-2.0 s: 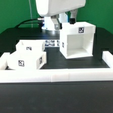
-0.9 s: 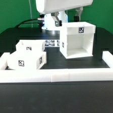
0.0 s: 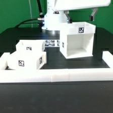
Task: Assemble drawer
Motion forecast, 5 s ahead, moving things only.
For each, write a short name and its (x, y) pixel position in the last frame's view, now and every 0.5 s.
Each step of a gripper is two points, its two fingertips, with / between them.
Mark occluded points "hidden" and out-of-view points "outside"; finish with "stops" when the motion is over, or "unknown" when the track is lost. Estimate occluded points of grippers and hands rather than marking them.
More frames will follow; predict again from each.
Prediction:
white drawer housing: (77, 40) (77, 40) (77, 40) (77, 40) (77, 40) (76, 40) (76, 40) (75, 43) (77, 47) (81, 51) (81, 50)
gripper: (73, 23)/(90, 21) (73, 24)/(90, 22) (80, 22)/(95, 21) (81, 28)/(96, 27) (84, 29)/(93, 28) (88, 28)/(89, 28) (88, 28)/(89, 28) (87, 31)/(88, 31) (90, 34)/(91, 34) (95, 37)/(96, 37) (96, 36)/(98, 36)

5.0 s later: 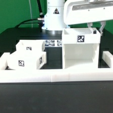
white drawer housing: (81, 50) (83, 48) (86, 47) (89, 46) (93, 47) (97, 51) (97, 52) stops
gripper: (96, 36)/(98, 36) (99, 35)/(100, 35) (100, 35)/(101, 35) (99, 35)/(99, 35) (100, 36)/(100, 36) (106, 39)/(106, 39) (106, 40)/(107, 40) (102, 39)/(112, 40) (88, 25)/(104, 23) (85, 27)/(105, 24) (79, 29)/(102, 24)

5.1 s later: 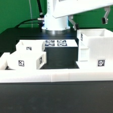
white drawer with knob: (26, 61) (26, 61) (26, 61) (26, 61) (26, 61) (26, 61) (26, 61) (26, 61) (26, 60) (27, 56) (29, 56)
gripper: (79, 29)/(101, 24) (52, 32)/(73, 29) (37, 39)/(57, 36) (33, 47)/(53, 45) (31, 54)/(49, 53) (28, 63)/(47, 63) (34, 64)/(48, 64) (41, 64)/(42, 64) (41, 64)/(42, 64) (42, 57)/(44, 56) (42, 56)/(43, 56)

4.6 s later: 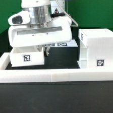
white drawer with knob: (27, 56) (30, 56) (35, 55) (41, 55) (48, 57) (55, 59) (59, 60) (63, 60) (67, 61) (69, 61) (70, 62)
gripper: (42, 56)/(44, 56) (42, 56)/(43, 56) (46, 55)/(47, 54) (44, 54)/(45, 54) (47, 55)/(47, 55) (48, 56)/(48, 56) (58, 57)/(58, 57) (59, 57)/(59, 57) (63, 58)/(63, 58) (63, 59)/(63, 58) (63, 59)/(63, 59)

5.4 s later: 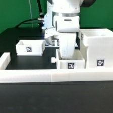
white drawer with knob: (70, 62) (71, 62) (72, 62) (73, 62) (74, 62) stops
gripper: (63, 59)/(63, 59) (65, 60)/(65, 60) (65, 60)/(65, 60) (66, 60)/(66, 60) (69, 60)/(69, 60) (69, 60)/(69, 60) (69, 60)/(69, 60) (69, 62)/(68, 59) (69, 55)/(68, 49) (57, 48)/(56, 42) (42, 50)/(42, 45)

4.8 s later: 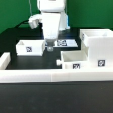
white drawer with knob: (75, 63) (75, 63) (75, 63) (75, 63) (75, 63) (75, 63) (76, 63) (78, 64) (80, 63) (82, 63) (86, 64)
gripper: (49, 50)/(49, 44) (33, 56)/(34, 49) (41, 65)/(43, 55) (49, 68)/(51, 57) (53, 70)/(53, 60) (58, 70)/(57, 61) (60, 71)/(58, 61) (62, 71)/(61, 62) (64, 71)/(63, 62) (65, 71)/(64, 62) (70, 72)/(67, 64)

